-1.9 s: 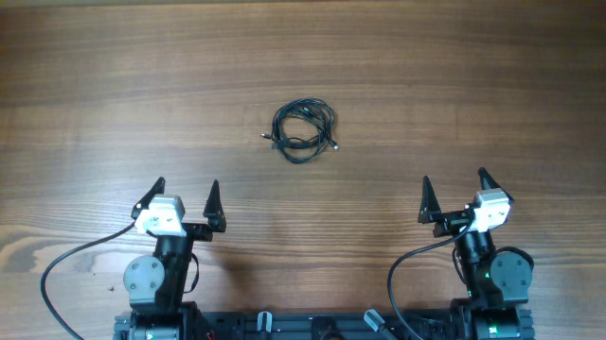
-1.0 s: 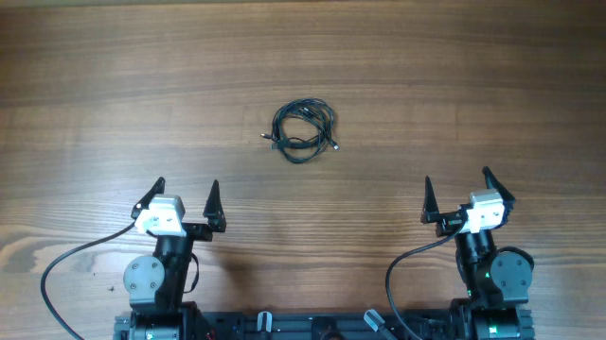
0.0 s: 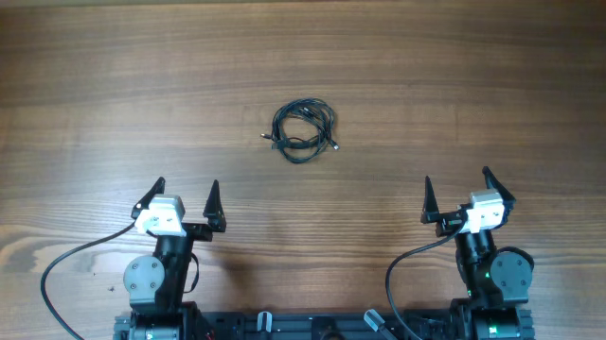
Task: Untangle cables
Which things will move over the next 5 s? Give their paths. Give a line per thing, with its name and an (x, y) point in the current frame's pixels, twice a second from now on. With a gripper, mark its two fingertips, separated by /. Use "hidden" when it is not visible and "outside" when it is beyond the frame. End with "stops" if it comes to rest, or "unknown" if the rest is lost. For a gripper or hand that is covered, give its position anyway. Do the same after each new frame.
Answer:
robot's left gripper: (164, 178)/(215, 181) (164, 178)/(215, 181) (164, 178)/(215, 181) (161, 175)/(211, 175) (164, 173)/(210, 165) (168, 180)/(213, 164) (169, 174)/(213, 158) (168, 159)/(212, 142) (192, 140)/(236, 127) (244, 119)/(281, 113) (303, 118)/(337, 117)
robot's right gripper: (427, 178)/(481, 169) (427, 178)/(481, 169) (428, 178)/(481, 169) (426, 173)/(477, 165) (423, 155)/(472, 149) (420, 141)/(468, 137) (420, 128)/(467, 128) (418, 132)/(465, 133) (395, 141)/(441, 135) (390, 143)/(435, 135) (408, 136)/(455, 144)

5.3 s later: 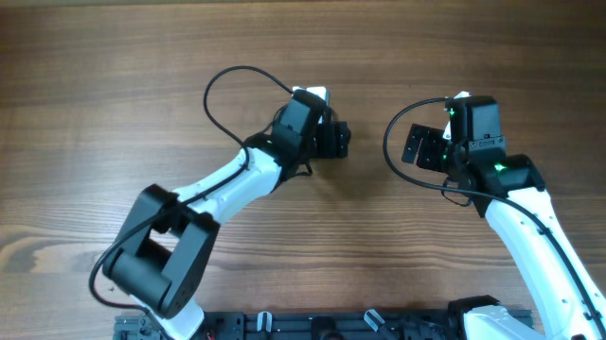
tangled black cables: (303, 130) (303, 130) (304, 129) (319, 127) (331, 127) (322, 122) (313, 118) (305, 114) (299, 113) (301, 122) (299, 146)
robot's left gripper: (317, 133)/(350, 134) (317, 141)/(344, 143) (331, 148)/(331, 148) (332, 106)/(332, 106) (336, 98)/(336, 98) (326, 62)/(326, 62) (318, 48)/(318, 48) (309, 32)/(309, 32) (307, 26)/(308, 26) (309, 43)/(309, 43) (279, 116)/(289, 112)
robot's right gripper: (409, 139)/(456, 149) (409, 139)/(456, 149) (409, 139)/(456, 149) (382, 126)/(425, 125) (357, 132)/(391, 132) (334, 135)/(365, 133) (301, 160)/(331, 151) (301, 160)/(312, 156) (300, 154)/(312, 148) (307, 149)/(308, 148) (311, 137)/(311, 136)

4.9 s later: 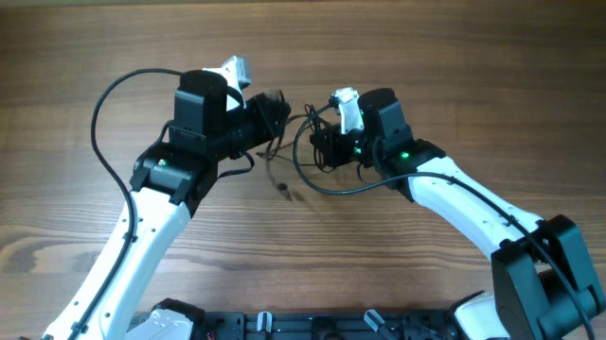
tangled black cables: (299, 142) (297, 164) (294, 170) (295, 172) (296, 167) (298, 162) (301, 157) (304, 156) stops
robot's left gripper: (286, 108)/(288, 107) (255, 119)/(284, 107) (287, 122)/(309, 110) (302, 122)/(317, 105) (313, 103)/(313, 103) (313, 106)/(313, 106) (296, 112)/(296, 112) (314, 118)/(314, 118) (317, 130)/(317, 130) stops
robot's right gripper: (312, 138)/(313, 138) (311, 129)/(312, 129) (304, 136)/(305, 136) (303, 137)/(304, 137) (303, 136)/(305, 135) (313, 133)/(341, 124) (312, 147)/(340, 131) (321, 140)/(350, 123) (325, 118)/(333, 113) (325, 116)/(332, 111) (328, 115)/(329, 115)

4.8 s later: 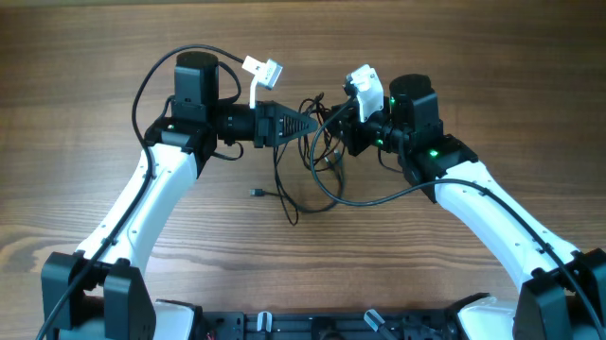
tangled black cables: (309, 157) (309, 155) (320, 134) (328, 128) (335, 128) (342, 127) (340, 126) (329, 125) (313, 123) (297, 122) (300, 123)
robot's left gripper: (316, 125)/(316, 126) (310, 120)/(310, 120) (276, 91)/(276, 91) (252, 110)/(264, 102) (264, 118)/(278, 109) (292, 131)/(315, 128) (306, 140)/(318, 137) (262, 98)/(262, 98) (261, 100)/(261, 100) (272, 93)/(272, 93) (282, 89)/(282, 89)
robot's right gripper: (325, 115)/(331, 111) (342, 120)/(342, 120) (385, 126)/(386, 126) (387, 86)/(387, 86) (356, 94)/(374, 88) (381, 114)/(407, 115) (379, 118)/(408, 121) (362, 114)/(389, 116) (327, 133)/(346, 136) (319, 125)/(334, 135) (326, 120)/(332, 128)

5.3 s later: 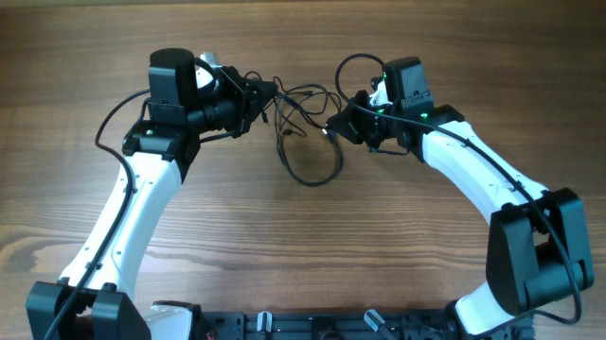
tangled black cables: (301, 124) (302, 130) (302, 132) (301, 132) (299, 132) (299, 133) (299, 143) (299, 150) stops
robot's left gripper: (275, 87)/(275, 87) (271, 100)/(271, 100) (271, 100)/(271, 100) (271, 100)/(271, 100) (272, 100)/(272, 100) (274, 99)/(274, 99) (263, 128)/(275, 112) (245, 121)/(269, 108) (279, 123)/(306, 119) (306, 138)/(331, 139) (319, 148)/(320, 148)
robot's right gripper: (329, 122)/(330, 124) (331, 123)/(335, 126) (331, 123)/(335, 128) (323, 129)/(326, 132) (307, 132)/(312, 136) (312, 130)/(324, 138) (328, 126)/(336, 131) (348, 135)/(364, 142) (363, 148)/(382, 153) (399, 151)/(421, 159) (400, 153)/(422, 161)

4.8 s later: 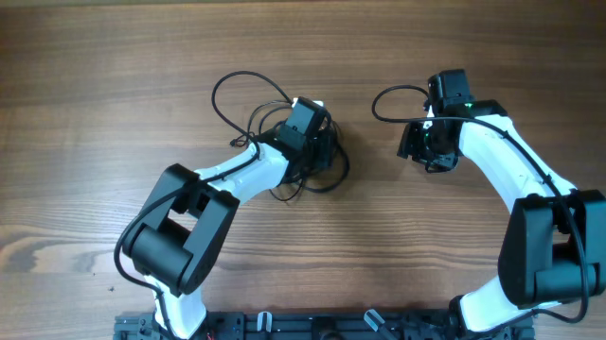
tangled black cables: (299, 150) (299, 150) (292, 132) (292, 133) (292, 134) (293, 132) (317, 128) (348, 124) (345, 119) (344, 123) (344, 128)
robot's left gripper: (310, 146)/(331, 149) (316, 140)/(316, 140) (283, 88)/(283, 87) (288, 98)/(289, 98) (288, 98)/(289, 98) (286, 98)/(286, 98) (181, 80)/(181, 80) (143, 80)/(143, 80) (220, 86)/(221, 85) (269, 108)/(277, 106) (305, 136)/(326, 137)
robot's right gripper: (400, 152)/(422, 160) (381, 140)/(401, 146) (332, 131)/(349, 131) (318, 127)/(333, 128) (312, 139)/(329, 147) (309, 142)/(309, 142) (390, 131)/(390, 131) (455, 105)/(455, 105) (337, 108)/(342, 107) (374, 133)/(386, 134) (359, 119)/(367, 120)

